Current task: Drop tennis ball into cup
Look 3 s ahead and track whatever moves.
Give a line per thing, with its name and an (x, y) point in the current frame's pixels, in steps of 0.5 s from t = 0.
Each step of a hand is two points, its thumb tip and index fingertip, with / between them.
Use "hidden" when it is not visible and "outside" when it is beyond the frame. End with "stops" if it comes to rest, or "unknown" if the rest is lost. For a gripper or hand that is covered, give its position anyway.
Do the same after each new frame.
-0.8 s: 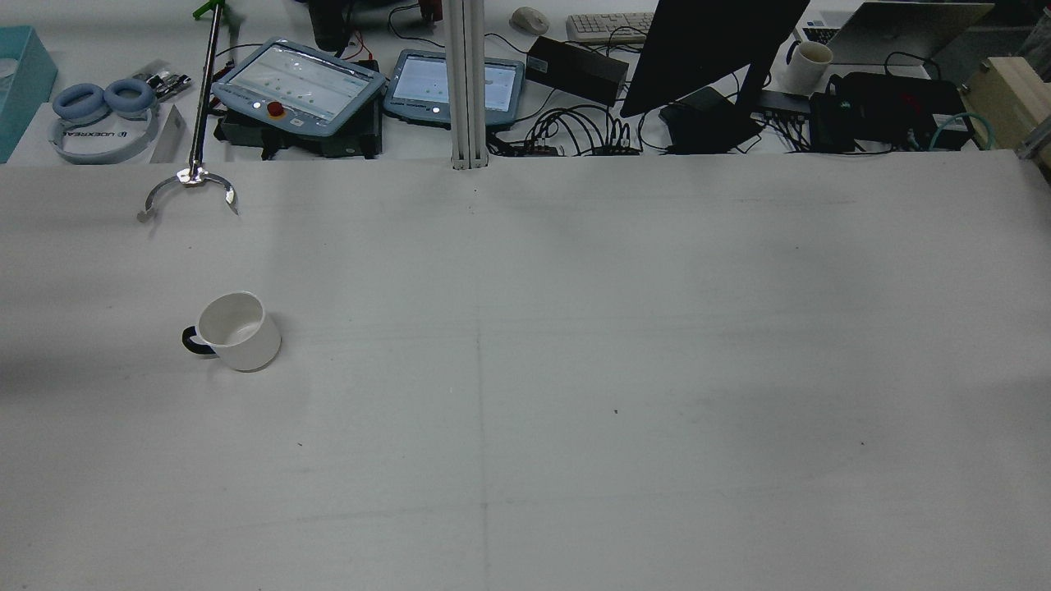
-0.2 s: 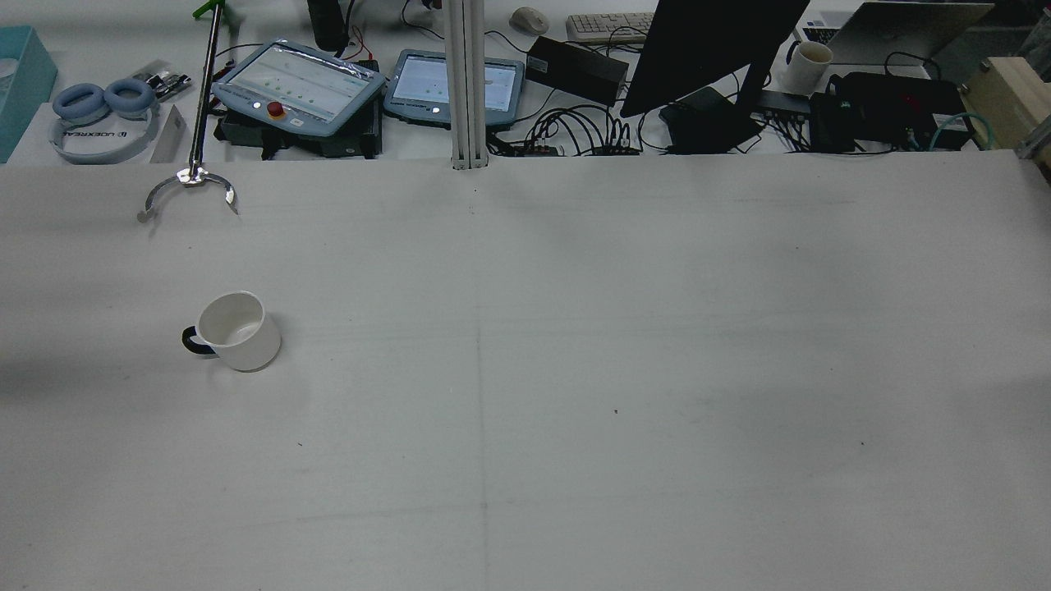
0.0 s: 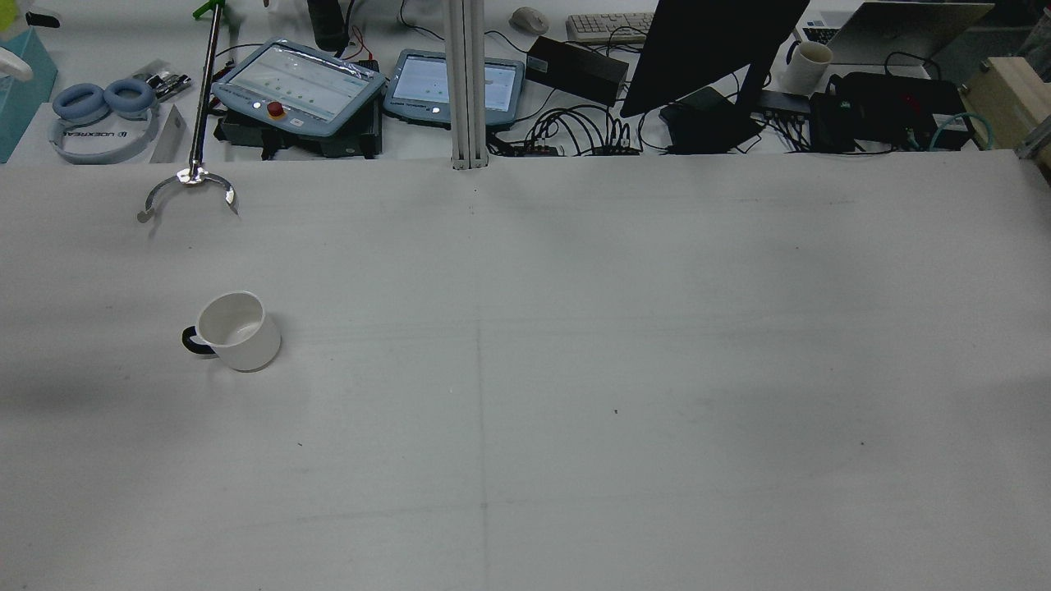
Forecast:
yellow tennis ball: (0, 8) (27, 31) (158, 193) (194, 241) (229, 327) (236, 333) (240, 330)
five-fingered robot hand: (30, 74)/(59, 23) (69, 107)/(106, 20) (177, 249)/(238, 173) (199, 273)/(259, 185) (204, 275)/(243, 175) (208, 250)/(240, 145) (145, 71)/(158, 0)

